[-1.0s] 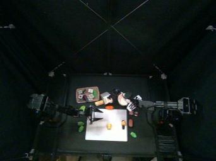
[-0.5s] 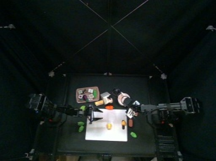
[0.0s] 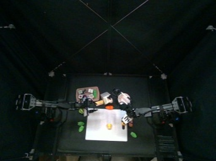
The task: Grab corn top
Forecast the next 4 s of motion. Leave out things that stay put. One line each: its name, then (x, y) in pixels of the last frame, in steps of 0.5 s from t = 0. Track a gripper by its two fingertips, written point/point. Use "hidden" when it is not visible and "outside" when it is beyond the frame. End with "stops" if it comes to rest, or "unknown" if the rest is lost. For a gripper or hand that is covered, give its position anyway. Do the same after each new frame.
left gripper: (98, 110)/(97, 104) (93, 110)/(91, 104) stops
right gripper: (122, 120)/(125, 124) (120, 121)/(123, 125) (120, 123)/(123, 128) (119, 124)/(122, 128) (118, 124)/(122, 128) (118, 125)/(122, 129) (118, 124)/(121, 129) stops

